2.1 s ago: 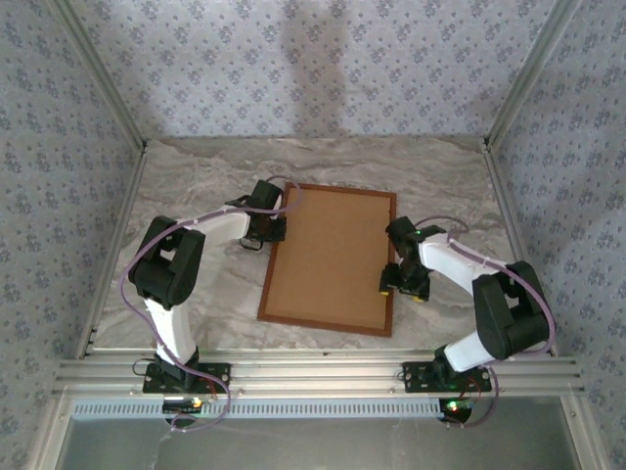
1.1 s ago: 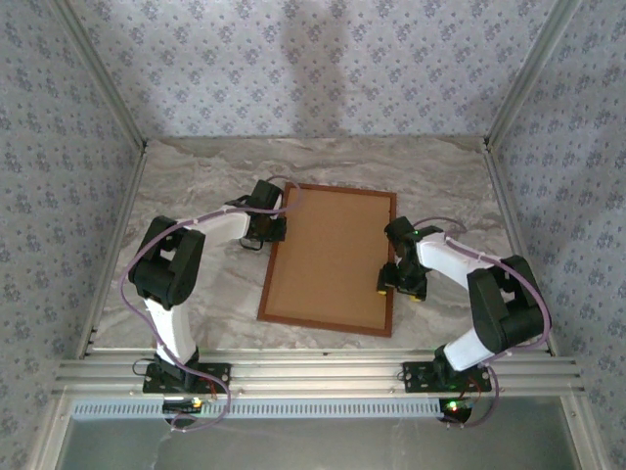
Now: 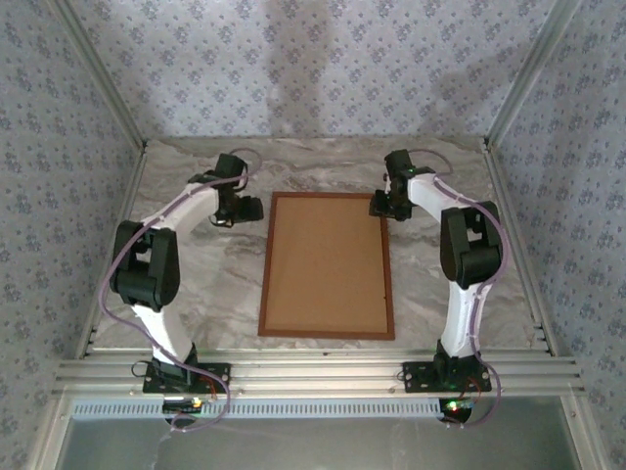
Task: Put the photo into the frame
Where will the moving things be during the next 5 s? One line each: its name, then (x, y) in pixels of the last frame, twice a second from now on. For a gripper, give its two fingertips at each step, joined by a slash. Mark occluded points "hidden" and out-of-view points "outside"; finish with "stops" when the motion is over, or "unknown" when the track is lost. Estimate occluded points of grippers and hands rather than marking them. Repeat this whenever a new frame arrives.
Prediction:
robot's left gripper: (234, 220)/(257, 217) (235, 214)/(256, 211) (249, 213)/(269, 211) (251, 213)/(271, 211) (255, 213)/(275, 211) (259, 214)/(277, 212) (261, 215)/(279, 214) (263, 215)/(281, 214) (265, 213)/(283, 213) (263, 210)/(284, 209) (245, 247)/(267, 244)

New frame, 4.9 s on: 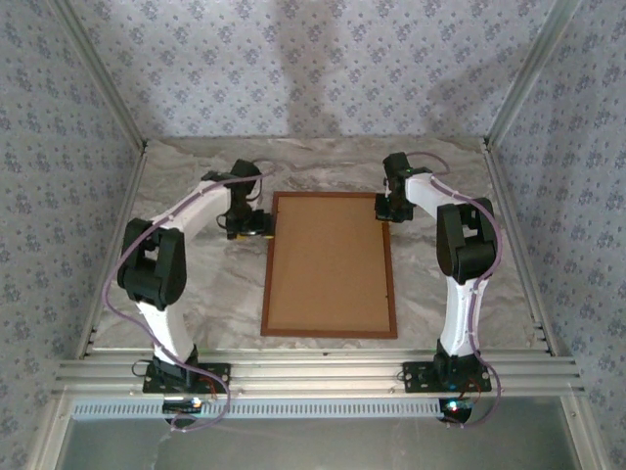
robot's left gripper: (246, 238)/(268, 236) (250, 253)/(272, 250) (249, 260)/(272, 257) (251, 261)/(273, 258) (253, 263)/(274, 261) (253, 264)/(275, 262) (255, 264)/(277, 263) (256, 264)/(278, 263) (261, 261)/(283, 261) (253, 251)/(277, 251) (243, 258)/(267, 256)

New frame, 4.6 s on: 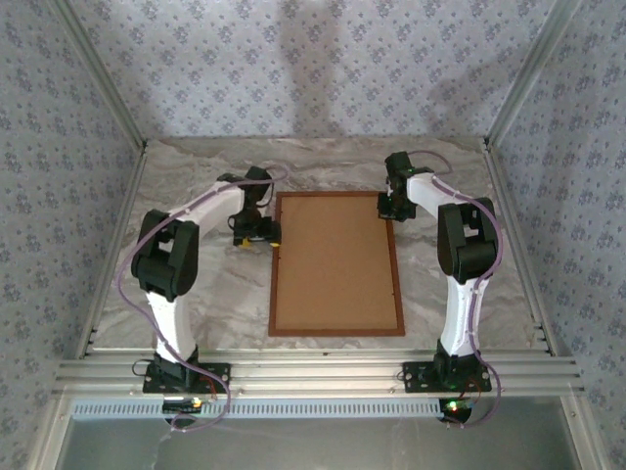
robot's left gripper: (250, 246)/(274, 245) (242, 267)/(266, 265) (244, 290)/(269, 288) (241, 298)/(266, 295) (245, 299)/(270, 296) (250, 302)/(274, 300) (250, 302)/(274, 301) (251, 298)/(275, 298) (250, 260)/(276, 261) (254, 242)/(280, 237) (267, 242)/(291, 236)
robot's right gripper: (387, 217)/(390, 218) (387, 217)/(389, 218) (383, 217)/(385, 218) (383, 218)/(385, 218) (382, 218)/(385, 218) (383, 217)/(385, 217) (383, 217)/(385, 217) (382, 217)/(385, 217) (384, 210)/(398, 213) (382, 228)/(402, 232) (374, 277)/(394, 282)

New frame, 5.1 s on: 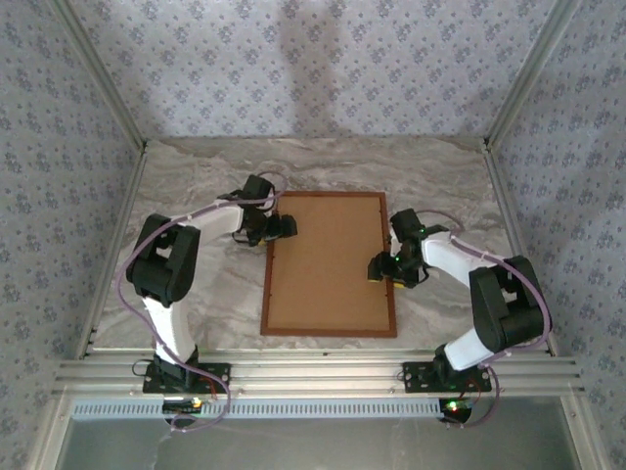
wooden picture frame: (330, 261) (322, 247) (321, 244) (321, 244) (322, 245) (323, 247) (320, 248) (316, 249) (313, 250) (313, 250) (320, 252)
robot's left gripper: (269, 240)/(293, 234) (285, 204)/(308, 199) (248, 212)/(279, 206) (238, 274)/(270, 261) (247, 280)/(276, 264) (244, 269)/(271, 252) (243, 227)/(271, 215) (256, 210)/(283, 199) (218, 219)/(246, 210) (226, 233)/(239, 230) (239, 231)/(244, 230)
robot's right gripper: (372, 279)/(392, 283) (352, 285)/(370, 290) (358, 203)/(380, 209) (368, 176)/(395, 183) (369, 189)/(391, 195) (379, 210)/(403, 217) (380, 245)/(405, 251) (377, 253)/(409, 263) (389, 222)/(414, 229) (391, 218)/(422, 226) (395, 220)/(426, 228)

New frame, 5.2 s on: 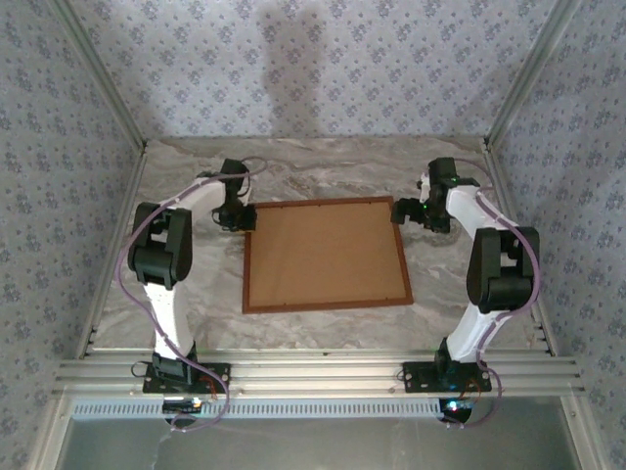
robot's right gripper: (397, 221)/(427, 227) (404, 233)/(433, 237) (397, 231)/(426, 231) (398, 231)/(429, 231) (395, 232)/(426, 231) (392, 233)/(424, 227) (400, 226)/(433, 224) (410, 238)/(445, 240) (406, 274)/(440, 278) (408, 284)/(441, 290) (406, 285)/(439, 291)

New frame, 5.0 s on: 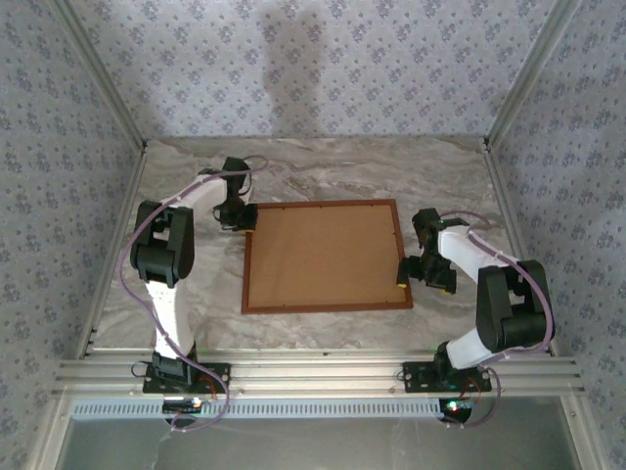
robot's left gripper: (248, 231)/(250, 230) (248, 231)/(250, 230) (247, 230)/(249, 230) (247, 230)/(249, 230) (247, 230)/(249, 230) (246, 231)/(250, 230) (221, 218)/(248, 211) (204, 223)/(229, 211) (214, 237)/(235, 229) (225, 251)/(247, 246) (225, 251)/(247, 246)
robot's right gripper: (406, 285)/(439, 291) (401, 286)/(434, 291) (400, 286)/(434, 290) (402, 288)/(436, 293) (399, 288)/(432, 295) (394, 260)/(426, 267) (389, 239)/(411, 241) (396, 241)/(404, 241) stops

